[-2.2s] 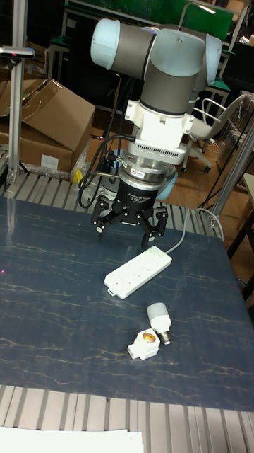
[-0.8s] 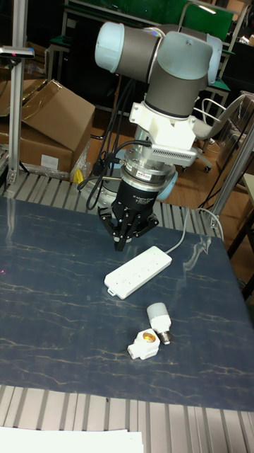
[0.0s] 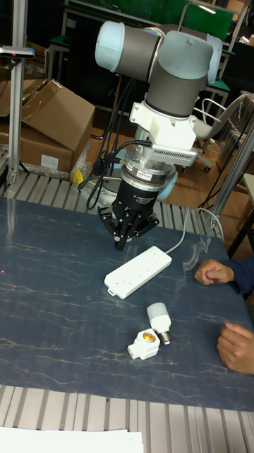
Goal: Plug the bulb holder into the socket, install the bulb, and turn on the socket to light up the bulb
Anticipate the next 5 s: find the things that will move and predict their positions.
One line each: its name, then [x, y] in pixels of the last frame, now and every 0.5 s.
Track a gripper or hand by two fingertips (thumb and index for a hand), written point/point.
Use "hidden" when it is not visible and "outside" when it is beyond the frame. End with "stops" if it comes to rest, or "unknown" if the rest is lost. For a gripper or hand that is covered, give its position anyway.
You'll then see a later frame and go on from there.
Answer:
white power strip: [138, 272] [138, 272] [138, 272] [138, 272] [138, 272] [135, 271] [123, 266] [117, 264] [116, 264] [115, 265] [108, 274]
white light bulb: [160, 321] [160, 321] [160, 321] [160, 321] [160, 321] [160, 321] [160, 321] [160, 321] [160, 321] [183, 322] [195, 322]
robot gripper: [118, 250]/[121, 250] [118, 250]/[121, 250] [118, 249]/[121, 250] [118, 248]/[122, 248] [120, 246]/[123, 247] [126, 245]/[130, 246] [144, 254]/[148, 255] [160, 259]/[164, 260] [177, 261]/[181, 262] [182, 265]/[185, 266] [186, 269]/[190, 270]
hand on the left: [207, 275]/[207, 279] [210, 281]/[209, 277] [209, 282]/[209, 277] [209, 280]/[209, 276] [208, 278]/[207, 275] [195, 274]/[188, 267] [156, 268]/[145, 247] [141, 262]/[128, 239] [142, 258]/[130, 238] [141, 255]/[128, 239] [134, 261]/[122, 244]
hand on the right: [226, 324]/[223, 332] [230, 326]/[227, 334] [231, 326]/[227, 334] [232, 328]/[227, 335] [233, 330]/[227, 335] [232, 327]/[228, 334] [232, 326]/[227, 334] [215, 323]/[205, 327] [185, 319]/[169, 315] [203, 306]/[184, 310] [191, 311]/[172, 325]

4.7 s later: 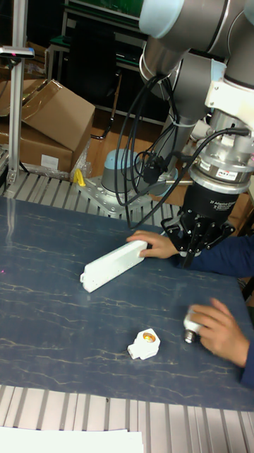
white power strip: [115, 265] [104, 279] [97, 288] [98, 288] [98, 288] [97, 286] [96, 282] [92, 279] [84, 276] [76, 273] [72, 272]
white bulb holder: [145, 344] [144, 343] [148, 333] [149, 326] [147, 326] [140, 339] [150, 335] [144, 338] [128, 325] [113, 313] [107, 311]
robot gripper: [184, 267]/[188, 268] [187, 270]/[191, 271] [189, 268]/[192, 269] [186, 264]/[190, 264] [182, 260]/[186, 261] [181, 264]/[185, 264] [188, 275]/[192, 276] [184, 280]/[188, 280] [170, 279]/[174, 279] [156, 277]/[160, 278] [147, 275]/[151, 275]
hand on the left: [140, 254]/[127, 240] [130, 265]/[118, 247] [123, 271]/[113, 251] [123, 272]/[113, 251] [123, 272]/[114, 251] [123, 271]/[113, 250] [121, 267]/[112, 247] [119, 265]/[110, 246] [111, 263]/[103, 243] [104, 261]/[95, 241] [101, 260]/[93, 240]
hand on the right: [212, 300]/[191, 308] [176, 319]/[159, 336] [163, 325]/[140, 343] [164, 322]/[142, 335] [161, 324]/[142, 335] [155, 337]/[137, 350] [165, 337]/[146, 346] [160, 339]/[137, 350] [144, 325]/[121, 338] [128, 312]/[104, 325] [124, 307]/[102, 323]

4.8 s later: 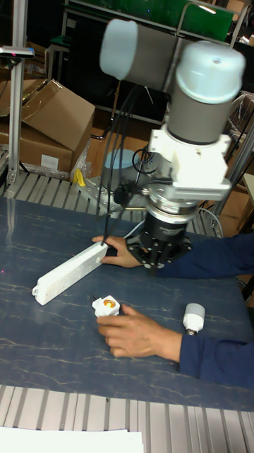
white bulb holder: [106, 308] [109, 316] [109, 320] [108, 320] [108, 328] [108, 333] [108, 333] [107, 332] [104, 330] [102, 333] [100, 335]
robot gripper: [150, 277]/[154, 277] [142, 272]/[146, 272] [137, 269]/[141, 269] [136, 268]/[140, 269] [129, 268]/[133, 269] [124, 270]/[128, 271] [124, 275]/[128, 275] [123, 285]/[129, 284] [115, 304]/[130, 298] [110, 315]/[124, 306] [105, 327]/[119, 314]
hand on the left: [101, 260]/[92, 240] [101, 260]/[93, 240] [102, 261]/[93, 241] [102, 261]/[94, 241] [102, 261]/[93, 241] [103, 263]/[94, 242] [104, 265]/[95, 244] stops
hand on the right: [122, 306]/[97, 320] [127, 309]/[109, 329] [131, 313]/[109, 325] [121, 314]/[111, 326] [121, 317]/[106, 334] [138, 325]/[124, 341] [151, 332]/[140, 344] [125, 326]/[110, 345] [131, 322]/[118, 342] [125, 327]/[110, 345] [118, 331]/[102, 349]

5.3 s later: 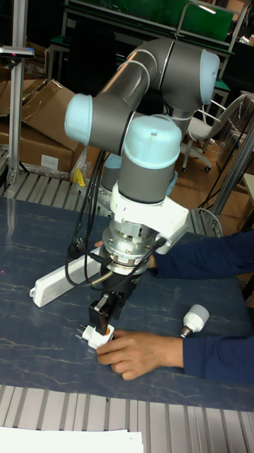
white power strip: [73, 275] [73, 275] [73, 275] [73, 275] [73, 275] [70, 279] [67, 283] [66, 282] stops
white bulb holder: [99, 336] [99, 338] [100, 341] [100, 343] [100, 345] [98, 336] [97, 328] [85, 320] [74, 312] [62, 304] [62, 303]
robot gripper: [102, 334]/[116, 319] [100, 340]/[114, 324] [99, 346]/[112, 329] [98, 351]/[110, 332] [97, 350]/[109, 332] [94, 341]/[106, 326] [91, 332]/[104, 320] [80, 324]/[93, 312] [68, 316]/[82, 304] [57, 308]/[71, 296] [57, 308]/[70, 295]
hand on the left: [104, 265]/[95, 244] [104, 265]/[95, 244] [104, 265]/[94, 244] [104, 265]/[94, 244] [104, 265]/[94, 244] [99, 265]/[84, 253] [95, 265]/[74, 261] [95, 263]/[77, 258] [95, 260]/[79, 254] [94, 258]/[81, 251] [95, 258]/[81, 251]
hand on the right: [114, 333]/[97, 351] [114, 336]/[98, 354] [115, 339]/[98, 356] [116, 341]/[100, 359] [121, 343]/[106, 363] [141, 336]/[132, 349] [162, 329]/[158, 336] stops

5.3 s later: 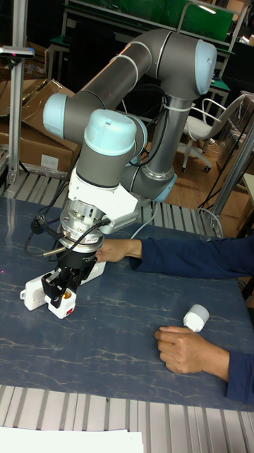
white power strip: [65, 280] [66, 281] [67, 281] [69, 282] [70, 282] stops
white bulb holder: [62, 303] [64, 304] [66, 305] [68, 305] [69, 306] [69, 306] [69, 306] [69, 306] [69, 306] [69, 305] [68, 303]
robot gripper: [56, 307]/[70, 295] [59, 309]/[73, 296] [62, 310]/[75, 297] [63, 310]/[76, 297] [64, 310]/[77, 298] [64, 311]/[78, 298] [65, 311]/[78, 298] [65, 311]/[79, 298] [65, 310]/[78, 297] [64, 309]/[78, 296] [63, 308]/[77, 295]
hand on the left: [95, 258]/[81, 251] [97, 257]/[83, 250] [100, 256]/[85, 249] [100, 256]/[85, 248] stops

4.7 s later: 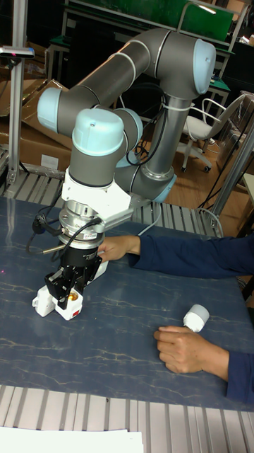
white power strip: [71, 282] [70, 281] [71, 281] [72, 282] [72, 282] [72, 282] [75, 282] [78, 281] stops
white bulb holder: [69, 305] [67, 303] [68, 303] [69, 305] [69, 306] [68, 306] [69, 304] [71, 301] [71, 299] stops
white light bulb: [195, 320] [195, 320] [195, 320] [195, 320] [195, 320] [195, 320] [171, 331] [141, 343] [122, 348] [110, 348] [107, 348]
robot gripper: [64, 309]/[78, 296] [63, 307]/[77, 295] [64, 309]/[80, 295] [66, 312]/[85, 296] [76, 314]/[90, 302] [89, 315]/[95, 311] [102, 319]/[106, 317] [114, 323]/[118, 322] [119, 326]/[123, 325] [118, 330]/[122, 330] [117, 340]/[121, 340]
hand on the left: [100, 257]/[87, 248] [101, 257]/[87, 248] [101, 258]/[87, 248] [101, 258]/[87, 248] [102, 259]/[86, 251] [103, 262]/[83, 255] [107, 266]/[87, 257] [112, 269]/[93, 257] stops
hand on the right: [159, 329]/[156, 336] [159, 329]/[156, 337] [159, 329]/[156, 337] [159, 329]/[156, 337] [167, 327]/[162, 335] [178, 324]/[172, 331] [165, 326]/[155, 334] [145, 328]/[131, 339] [150, 322]/[138, 332] [161, 317]/[155, 329] [144, 335]/[135, 352]

